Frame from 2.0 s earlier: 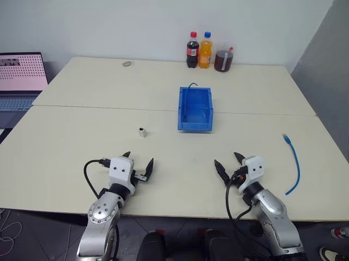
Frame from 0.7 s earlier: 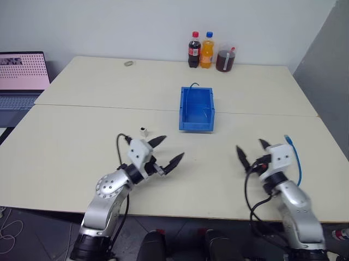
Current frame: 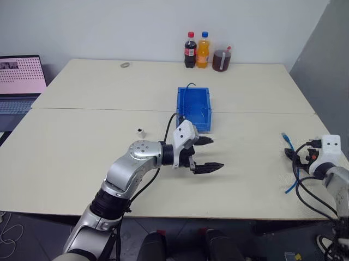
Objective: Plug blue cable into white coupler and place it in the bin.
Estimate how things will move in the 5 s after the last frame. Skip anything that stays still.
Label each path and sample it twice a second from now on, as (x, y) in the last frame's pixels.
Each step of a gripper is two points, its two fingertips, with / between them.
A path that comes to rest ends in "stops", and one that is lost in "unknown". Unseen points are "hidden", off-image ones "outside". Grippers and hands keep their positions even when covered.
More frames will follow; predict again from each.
blue ethernet cable: (296, 163) (299, 162) (301, 159) (242, 162) (206, 164) (205, 163) (206, 164) (211, 166) (226, 150) (241, 138) (243, 136)
left gripper: (214, 141)/(224, 165) (215, 146)/(222, 171) (207, 156)/(212, 183) (170, 161)/(177, 185) (150, 163)/(157, 183) (159, 157)/(165, 175) (169, 161)/(172, 173) (175, 167)/(175, 172) (186, 158)/(186, 161) (193, 152)/(193, 156) (194, 151)/(194, 155)
right gripper: (284, 151)/(290, 148) (287, 150)/(291, 147) (286, 145)/(288, 142) (223, 157)/(224, 152) (188, 170)/(187, 157) (193, 181)/(192, 157) (195, 183)/(198, 158) (194, 180)/(201, 156) (196, 187)/(204, 163) (194, 162)/(203, 147) (191, 150)/(196, 143)

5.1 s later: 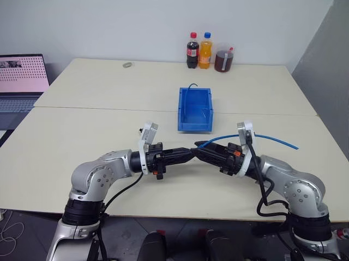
blue ethernet cable: (243, 136) (245, 135) (243, 136) (244, 139) (243, 139) (243, 139) (243, 139) (247, 140) (248, 142) (233, 141) (218, 140)
small white coupler: (142, 133) (142, 133) hidden (143, 133) (142, 133) (142, 133) (142, 134) (154, 145) (172, 161) (175, 164) (178, 167)
left gripper: (194, 151)/(194, 155) (195, 152)/(195, 155) (182, 151)/(189, 165) (143, 140)/(161, 151) (137, 135)/(155, 142) (140, 130)/(155, 135) (144, 131)/(153, 134) (159, 144)/(163, 148) (179, 162)/(181, 168) (181, 166)/(183, 172) (182, 169)/(185, 175)
right gripper: (190, 149)/(195, 143) (192, 147)/(194, 144) (191, 150)/(193, 147) (193, 152)/(194, 149) (192, 151)/(194, 148) (191, 151)/(193, 148) (191, 151)/(193, 148) (194, 154)/(196, 151) (195, 160)/(197, 156) (186, 161)/(188, 156) (178, 162)/(179, 157)

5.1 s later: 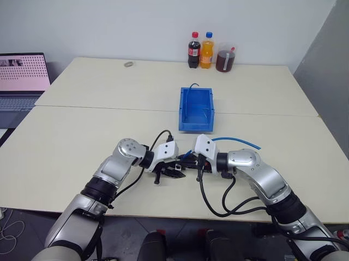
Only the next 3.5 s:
blue ethernet cable: (215, 140) (210, 139) (206, 138) (209, 138) (215, 131) (217, 116) (219, 102) (224, 114)
small white coupler: (178, 168) (177, 168) (177, 168) (178, 169) (179, 161) (183, 140) (187, 119) (186, 116)
left gripper: (183, 170)/(185, 176) (182, 170)/(185, 176) (182, 171)/(184, 177) (180, 168)/(183, 183) (174, 160)/(178, 181) (166, 140)/(176, 158) (159, 120)/(173, 136) (147, 116)/(163, 130)
right gripper: (176, 162)/(178, 157) (173, 164)/(175, 159) (171, 165)/(172, 160) (173, 164)/(175, 159) (179, 154)/(180, 149) (191, 135)/(195, 125) (204, 116)/(211, 102) (224, 133)/(230, 116)

